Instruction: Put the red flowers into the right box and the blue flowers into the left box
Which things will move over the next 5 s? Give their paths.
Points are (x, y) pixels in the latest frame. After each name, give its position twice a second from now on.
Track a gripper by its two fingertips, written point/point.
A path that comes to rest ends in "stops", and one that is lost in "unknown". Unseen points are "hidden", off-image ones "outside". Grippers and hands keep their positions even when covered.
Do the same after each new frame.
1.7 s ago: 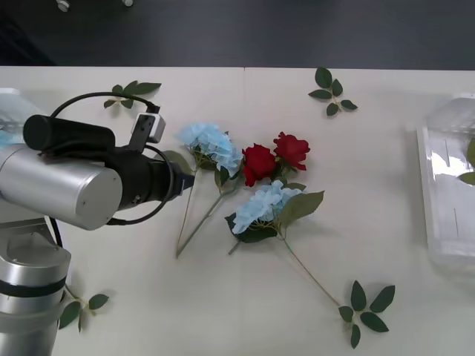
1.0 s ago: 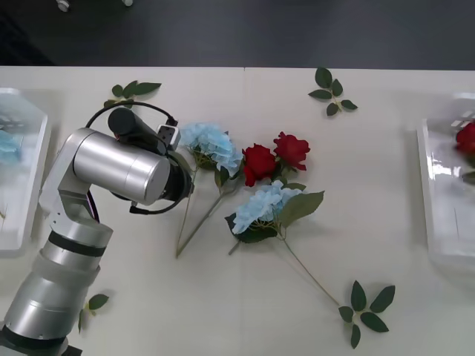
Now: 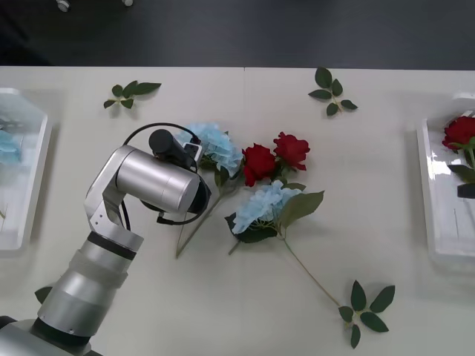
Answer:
blue hydrangea: (203, 182) (202, 182) (172, 161) (121, 146) (69, 162) (16, 178) (4, 182) (10, 172) (19, 162) stops
blue hydrangea: (281, 234) (281, 234) (281, 234) (281, 234) (281, 234) (281, 234) (281, 234) (281, 234) (278, 237) (284, 231) (315, 207)
robot's left gripper: (201, 199)/(179, 193) (190, 197)/(190, 197) (182, 174)/(182, 174) (84, 154)/(84, 154) outside outside outside outside (29, 143)/outside (80, 155)/(42, 168) (110, 147)/(83, 162)
robot's right gripper: (463, 192)/outside (377, 183)/(408, 189) (322, 205)/(350, 202) (317, 222)/(339, 204) (301, 260)/(321, 238) (293, 273)/(313, 250) (288, 280)/(306, 257) (273, 273)/(291, 250) (282, 265)/(288, 258) (287, 259)/(287, 258) (311, 223)/(311, 222)

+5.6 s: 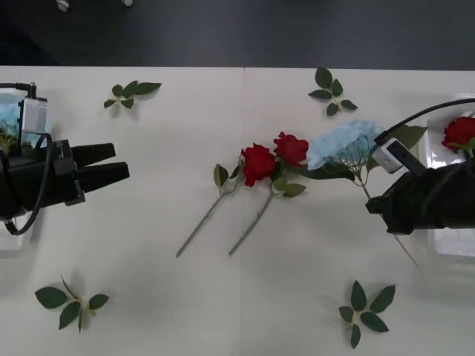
blue hydrangea: (360, 182) (360, 96) (306, 44) (215, 49) (158, 68) (146, 73) (136, 71) (119, 67) (78, 70) hidden hidden
robot's left gripper: (126, 168)/(114, 150) (129, 174)/(123, 142) (144, 182)/(137, 139) (181, 186)/(170, 145) (213, 181)/(200, 140) (210, 168)/(205, 152) (204, 159)/(204, 159) (180, 153)/(180, 152) (134, 157)/(134, 157) (67, 165)/(67, 165) (15, 172)/(15, 173)
robot's right gripper: (368, 206)/(368, 206) (362, 137)/(363, 136) (302, 80)/(302, 79) (211, 88)/(211, 88) (160, 116)/(160, 116) (159, 116)/(159, 116) (164, 112)/(164, 112) (155, 114)/(180, 80) (204, 144)/(228, 103) (300, 157)/(316, 132) (273, 165)/(301, 158)

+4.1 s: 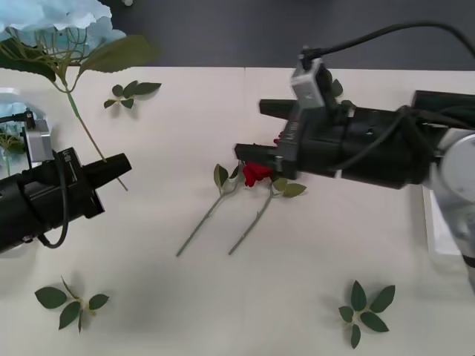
robot's left gripper: (126, 161)/(126, 161) (56, 165)/(56, 165) (2, 176)/(2, 176) outside outside outside outside (43, 161)/outside (118, 167)/(77, 167) (151, 170)/(109, 160) (196, 191)/(158, 174)
robot's right gripper: (241, 145)/(262, 107) (303, 161)/(321, 142) (266, 171)/(296, 164) (241, 190)/(278, 187) (249, 200)/(287, 202) (248, 195)/(283, 200) (254, 194)/(286, 200) (255, 198)/(287, 202) (263, 211)/(297, 215) (265, 214)/(299, 220) (262, 212)/(297, 219)

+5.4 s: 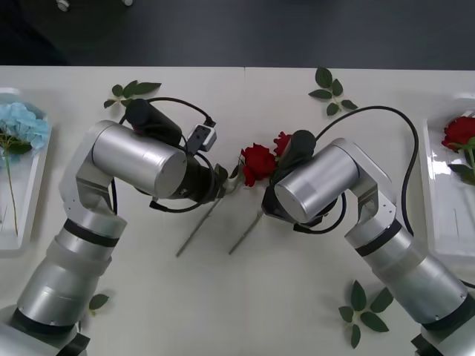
red rose: (230, 193) (230, 193) (230, 193) (214, 185) (198, 177) (183, 162) (176, 144) (174, 135) (167, 110) (179, 80) (185, 80)
red rose: (272, 188) (272, 188) (272, 188) (272, 188) (272, 188) (276, 187) (297, 171) (350, 136) (399, 115) hidden hidden
robot's left gripper: (220, 191)/(185, 176) (235, 199)/(204, 178) (231, 206)/(201, 187) (216, 194)/(213, 192) (194, 189)/(194, 189) (168, 172)/(168, 172) (156, 164)/(156, 164) (184, 174)/(184, 174) (184, 157)/(184, 157) (202, 132)/(202, 132) (204, 131)/(204, 130)
robot's right gripper: (267, 207)/(301, 217) (257, 201)/(290, 216) (259, 203)/(291, 217) (260, 195)/(293, 209) (254, 199)/(286, 211) (270, 205)/(271, 206) (294, 185)/(295, 185) (343, 157)/(344, 157) (431, 126)/(432, 126) outside outside

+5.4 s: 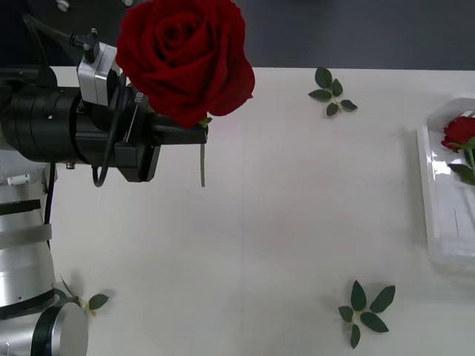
robot's right gripper: outside outside outside outside (393, 97)/(439, 100) (319, 62)/(356, 77) (277, 106)/(314, 109) (235, 161)/(271, 148) (197, 190)/(235, 165) (166, 168)/(209, 141) (182, 158)/(208, 142)

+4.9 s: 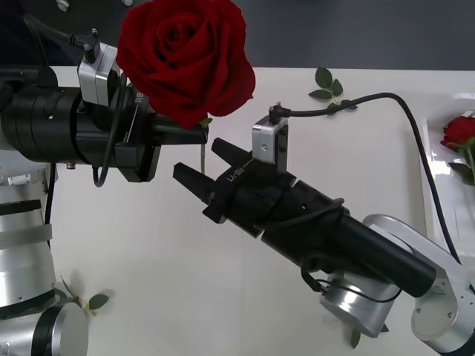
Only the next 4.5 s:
red rose: (186, 80) (180, 84) (227, 73) (275, 63) (373, 49) (435, 59) hidden hidden hidden hidden
robot's left gripper: (205, 131)/(205, 130) (205, 126)/(205, 125) (204, 134)/(206, 119) (200, 163)/(209, 98) (198, 175)/(205, 115) (142, 197)/(147, 140) (66, 207)/(67, 154) (21, 209)/(21, 166) (18, 207)/(17, 166) (18, 207)/(17, 166)
robot's right gripper: (176, 163)/(210, 142) (192, 138)/(193, 137) (191, 136)/(192, 135) (214, 122)/(215, 122) (314, 100)/(314, 100) (395, 119)/(395, 119) outside outside outside outside

